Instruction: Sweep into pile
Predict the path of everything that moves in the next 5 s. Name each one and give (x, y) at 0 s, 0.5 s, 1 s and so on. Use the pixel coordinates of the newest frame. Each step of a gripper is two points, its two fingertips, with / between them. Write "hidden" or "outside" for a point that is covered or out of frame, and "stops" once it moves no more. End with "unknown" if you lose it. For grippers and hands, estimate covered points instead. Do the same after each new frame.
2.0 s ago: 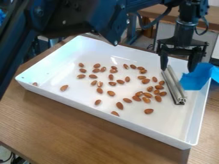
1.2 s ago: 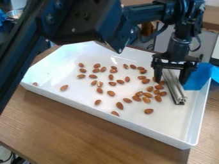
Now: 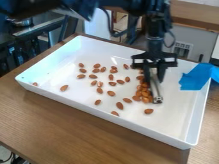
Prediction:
silver aluminium bar: (154, 84) (128, 83) (98, 80) (70, 73) (77, 60) (133, 58) (166, 70) (167, 90) (153, 101) (122, 97) (105, 94)
brown almonds: (118, 84) (108, 86) (94, 86) (72, 84) (64, 81) (64, 81) (64, 81) (64, 81) (64, 81) (63, 81) (61, 81)
black robot gripper: (148, 82)/(160, 82) (121, 82)/(134, 81) (92, 80)/(105, 78) (64, 72)/(76, 70) (73, 62)/(84, 59) (127, 61)/(140, 58) (158, 70)/(173, 69) (159, 89)/(174, 89) (146, 98)/(160, 100) (116, 94)/(128, 96) (100, 90)/(112, 93)

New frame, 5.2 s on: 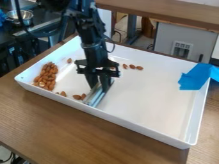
silver aluminium bar: (99, 92) (71, 83) (63, 79) (91, 73) (131, 69) (152, 75) (147, 77) (142, 76) (119, 70) (97, 64) (96, 63)
brown almonds: (60, 80) (56, 79) (53, 79) (53, 80) (55, 80) (55, 80) (55, 80) (55, 80) (54, 79) stops
black robot gripper: (93, 89)/(105, 92) (66, 79)/(78, 83) (58, 74)/(71, 78) (86, 68)/(99, 71) (126, 66)/(138, 68) (147, 72)/(159, 75) (142, 75)/(154, 78) (136, 75)/(148, 77) (114, 70)/(125, 70) (91, 65)/(102, 62) (90, 64)/(99, 59)

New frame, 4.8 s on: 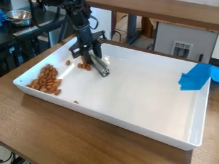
silver aluminium bar: (96, 62) (96, 64) (86, 72) (74, 74) (70, 69) (89, 73) (81, 80) (73, 85) (66, 82) (112, 70) (132, 79)
brown almonds: (52, 79) (52, 79) (51, 80) (49, 81) stops
black robot gripper: (90, 64)/(100, 59) (89, 66)/(98, 60) (80, 74)/(89, 68) (67, 76)/(76, 70) (63, 72)/(74, 64) (83, 74)/(96, 70) (75, 78)/(88, 77) (68, 80)/(80, 82) (62, 75)/(74, 78) (107, 67)/(120, 69) (125, 74)/(140, 76)

